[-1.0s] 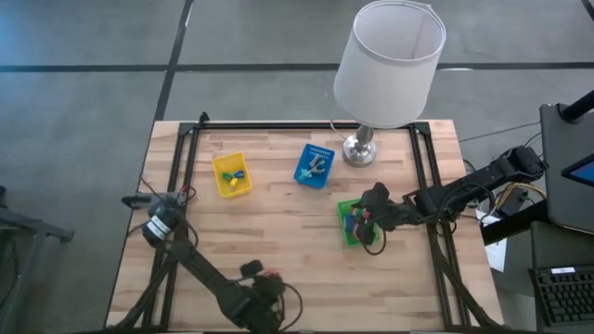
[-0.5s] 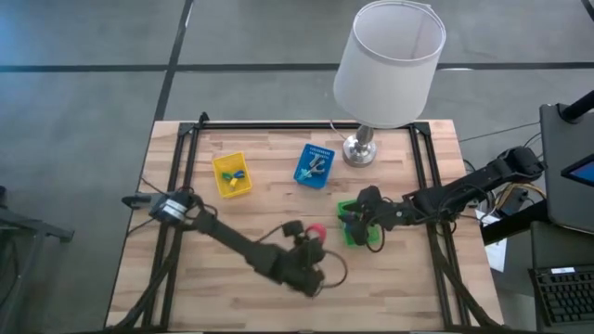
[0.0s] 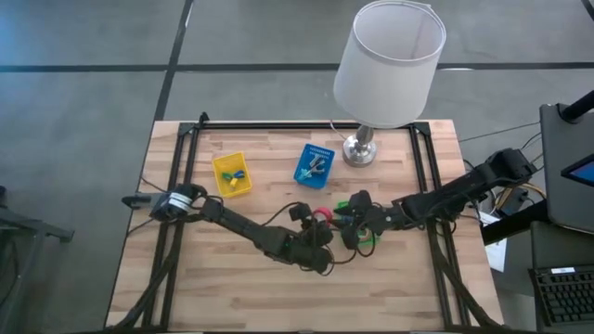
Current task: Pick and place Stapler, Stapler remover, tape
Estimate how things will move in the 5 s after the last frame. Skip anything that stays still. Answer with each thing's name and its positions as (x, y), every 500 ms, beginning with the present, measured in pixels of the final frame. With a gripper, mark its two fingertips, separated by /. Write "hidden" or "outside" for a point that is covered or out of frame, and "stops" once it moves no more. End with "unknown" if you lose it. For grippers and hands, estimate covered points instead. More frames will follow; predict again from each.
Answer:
red tape roll: (322, 216) (322, 217) (322, 217) (328, 219) (342, 222) (366, 226) stops
robot's left gripper: (326, 220)/(327, 223) (327, 220)/(329, 223) (327, 220)/(329, 224) (326, 224)/(331, 233) (325, 231)/(329, 240) (324, 231)/(328, 239) (325, 226)/(329, 233) (319, 217)/(323, 225) (281, 198)/(286, 205) (263, 212)/(263, 220) (235, 195)/(234, 203)
robot's right gripper: (329, 221)/(334, 212) (323, 221)/(328, 213) (323, 220)/(326, 213) (328, 221)/(331, 215) (344, 223)/(347, 217) (367, 230)/(370, 224) (366, 233)/(369, 225) (364, 218)/(368, 207) (378, 206)/(377, 194) (381, 205)/(381, 193) (393, 196)/(392, 185)

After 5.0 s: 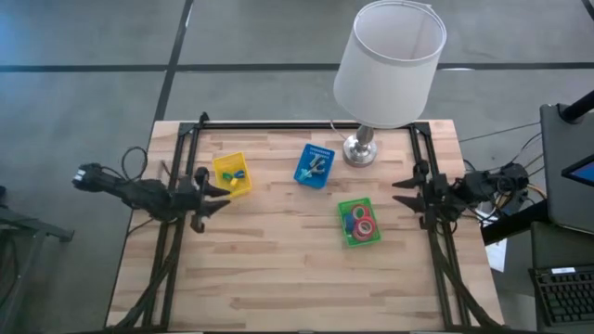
robot's right gripper: (393, 196)/(392, 185) (382, 205)/(381, 194) stops

